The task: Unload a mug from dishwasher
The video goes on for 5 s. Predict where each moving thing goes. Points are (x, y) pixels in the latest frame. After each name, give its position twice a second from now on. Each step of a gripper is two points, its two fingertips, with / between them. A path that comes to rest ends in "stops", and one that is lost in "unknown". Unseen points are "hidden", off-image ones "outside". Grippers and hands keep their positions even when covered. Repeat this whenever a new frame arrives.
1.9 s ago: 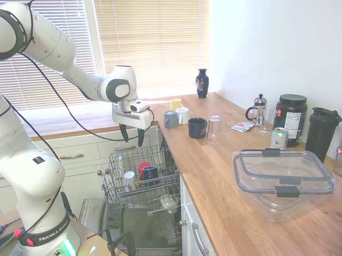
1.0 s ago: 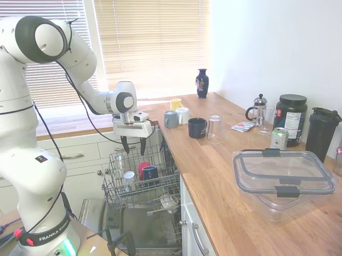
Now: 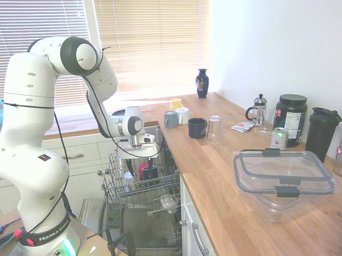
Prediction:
dark blue mug: (151, 175) (151, 175) (151, 175) (151, 175) (151, 175) (151, 175) (151, 175) (152, 175) (150, 174) (149, 168) (148, 164)
gripper: (150, 174)/(134, 175) (152, 173)/(138, 176) (153, 178)/(139, 181) (158, 180)/(143, 183) (157, 183)/(143, 187) (158, 184)/(144, 186) (157, 184)/(150, 185) (155, 184)/(153, 185) (153, 183)/(151, 183) (152, 175)/(150, 175) (152, 171)/(149, 171)

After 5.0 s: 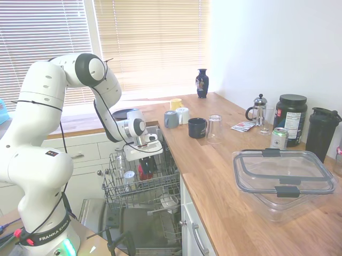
dark blue mug: (148, 164) (152, 161) (152, 155) (152, 156) (152, 157) (150, 152) (152, 136) (159, 130) (172, 133) stops
gripper: (152, 171)/(149, 171) (154, 169)/(151, 169) (154, 160)/(152, 161) (153, 156)/(150, 157) (152, 150)/(150, 151) (151, 142)/(149, 142) (153, 126)/(151, 126) (160, 118)/(158, 119) (174, 121)/(172, 122) (177, 120)/(175, 121) (177, 122)/(175, 123)

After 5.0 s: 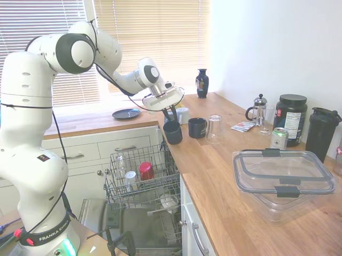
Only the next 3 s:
dark blue mug: (173, 132) (171, 135) (174, 133) (176, 131) (179, 129) stops
gripper: (177, 122)/(175, 123) (179, 127)/(177, 128) (183, 125)/(181, 126) (186, 123)/(184, 124) (187, 122)/(185, 122) (188, 120)/(186, 121) (189, 116)/(183, 118)

